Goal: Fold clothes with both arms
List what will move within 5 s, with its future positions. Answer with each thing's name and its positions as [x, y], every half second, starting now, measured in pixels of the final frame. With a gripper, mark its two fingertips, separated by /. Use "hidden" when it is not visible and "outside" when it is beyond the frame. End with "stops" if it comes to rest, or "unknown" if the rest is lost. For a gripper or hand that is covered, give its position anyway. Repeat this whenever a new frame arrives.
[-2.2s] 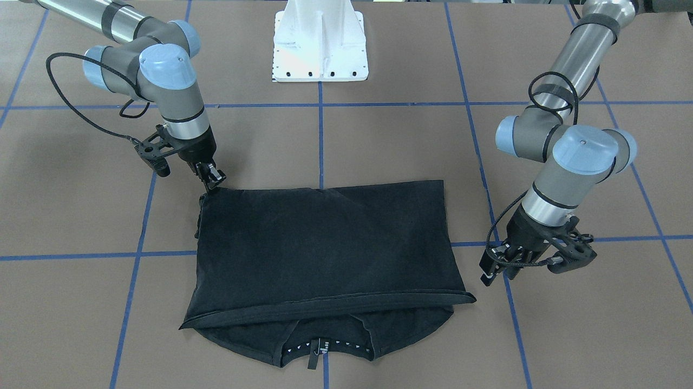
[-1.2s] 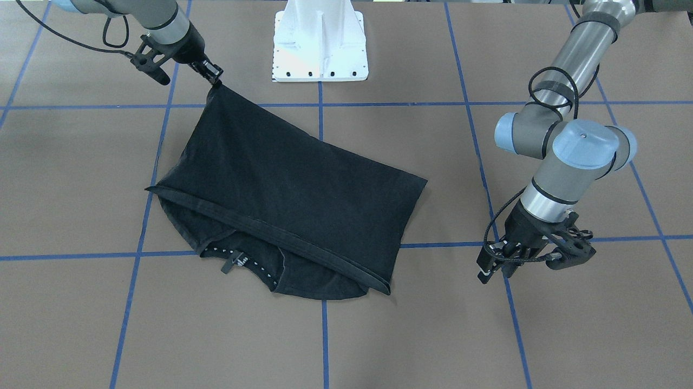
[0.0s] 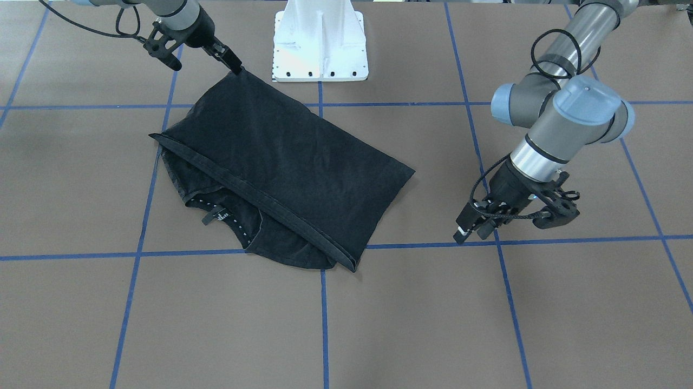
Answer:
black t-shirt: [278, 176] [278, 176] [278, 176] [278, 176] [298, 199] [318, 223] [330, 243] [334, 257] stops
robot's left gripper: [460, 217]/[439, 222] [424, 177]/[406, 185] [413, 168]/[398, 176] [408, 171]/[401, 175] [412, 189]/[412, 189] [433, 262]/[432, 263] [421, 345]/[420, 345] [425, 355]/[405, 360] [453, 297]/[417, 297] [498, 248]/[464, 243] [524, 228]/[486, 220]
robot's right gripper: [233, 94]/[210, 76] [220, 152]/[197, 134] [221, 175]/[198, 157] [220, 179]/[196, 160] [217, 181]/[194, 162] [216, 182]/[193, 163] [218, 190]/[195, 171] [237, 198]/[212, 179] [269, 184]/[241, 171] [292, 157]/[264, 158] [299, 141]/[277, 147]

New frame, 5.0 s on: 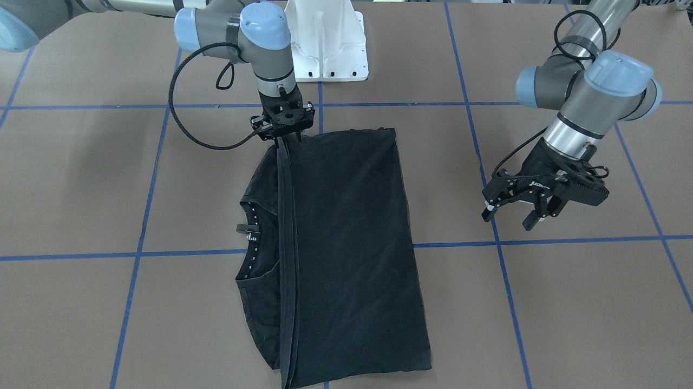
robot's right gripper: [299, 142]/[277, 148] [296, 146]/[281, 151] [290, 147]/[279, 151] [290, 146]/[280, 150] [285, 146]/[285, 146] [266, 142]/[266, 142] [257, 141]/[257, 141] [266, 137]/[254, 139] [272, 136]/[248, 133] [269, 145]/[249, 137] [270, 152]/[251, 143]

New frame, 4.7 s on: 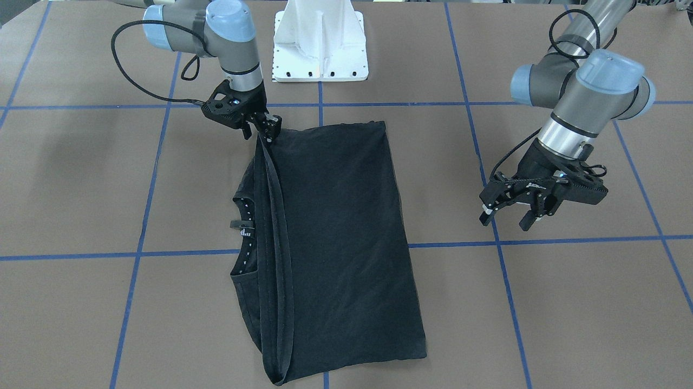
black t-shirt: [327, 250] [327, 250] [327, 250] [327, 250] [326, 248] [324, 246] [321, 240] [315, 231] stops
robot's left gripper: [521, 229]/[484, 224] [520, 229]/[483, 223] [520, 228]/[483, 223] [520, 228]/[483, 223] [519, 228]/[483, 222] [516, 224]/[480, 219] [453, 178]/[427, 177] [405, 128]/[382, 130] [393, 118]/[374, 123] [382, 113]/[369, 118] [377, 113]/[369, 115]
robot's right gripper: [268, 148]/[249, 140] [270, 152]/[252, 144] [272, 152]/[254, 144] [273, 154]/[256, 146] [266, 150]/[265, 150] [266, 144]/[265, 144] [259, 134]/[257, 133] [259, 125]/[258, 124] stops

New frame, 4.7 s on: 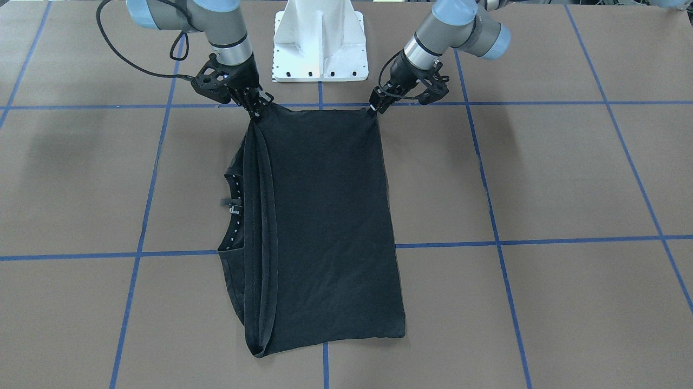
black t-shirt: [313, 229] [313, 229] [313, 229] [311, 223] [308, 215] [306, 207] [304, 203] stops
robot's left gripper: [380, 113]/[369, 116] [376, 112]/[369, 115] [376, 111]/[369, 113] [371, 110]/[371, 110] [367, 99]/[367, 99] [374, 74]/[374, 74] [377, 75]/[377, 75] [371, 81]/[362, 85] [368, 86]/[360, 89] stops
robot's right gripper: [258, 122]/[257, 122] [258, 122]/[257, 122] [259, 122]/[258, 122] [260, 122]/[258, 121] [260, 120]/[259, 120] [258, 102]/[257, 102] [256, 91]/[254, 91] stops

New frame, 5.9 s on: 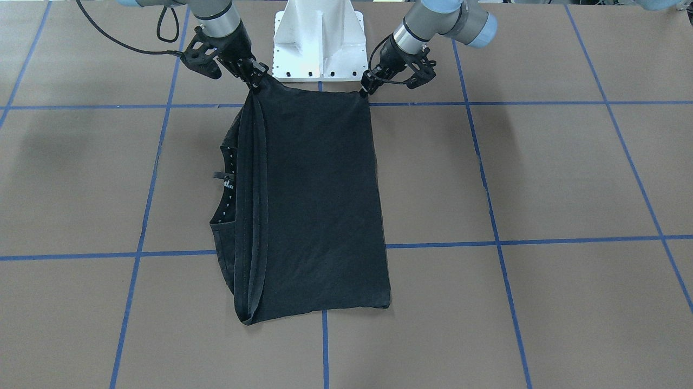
black t-shirt: [303, 201] [304, 200] [304, 199] [305, 203] [305, 207] [305, 212] [306, 228] [306, 239] [306, 243] [305, 248] [305, 255]
robot's left gripper: [368, 94]/[361, 97] [364, 95]/[364, 95] [366, 87]/[366, 87] [374, 70]/[374, 70] [372, 81]/[372, 81] [383, 151]/[383, 151] [394, 207]/[394, 207] [393, 238]/[392, 238] [396, 251]/[396, 251] [416, 305]/[410, 308] [447, 301]/[425, 313]
robot's right gripper: [258, 93]/[257, 93] [258, 93]/[257, 92] [258, 92]/[257, 92] [256, 83]/[255, 83] [248, 91]/[247, 90] [243, 155]/[242, 154] [241, 214]/[240, 212] [240, 243]/[239, 242] [239, 260]/[238, 258] [230, 304]/[221, 294] [213, 328]/[186, 300]

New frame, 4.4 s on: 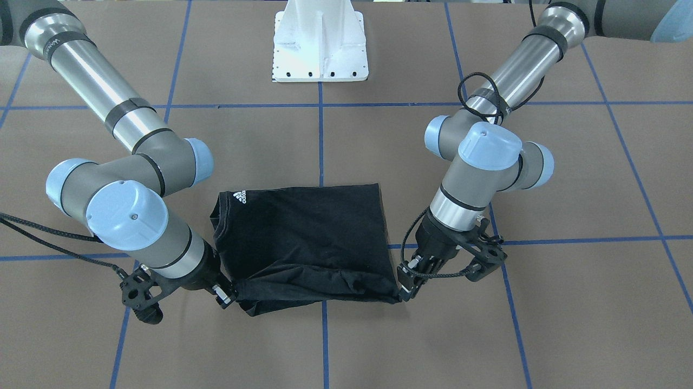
robot's left gripper: [407, 296]/[405, 297] [445, 307]/[423, 320] [474, 260]/[448, 262] [551, 204]/[509, 193] [669, 166]/[623, 151] outside/[679, 123] outside/[692, 122] outside outside outside outside
robot's right gripper: [233, 295]/[228, 289] [216, 327]/[191, 301] [159, 311]/[128, 287] [52, 243]/[8, 237] outside outside outside outside outside outside outside

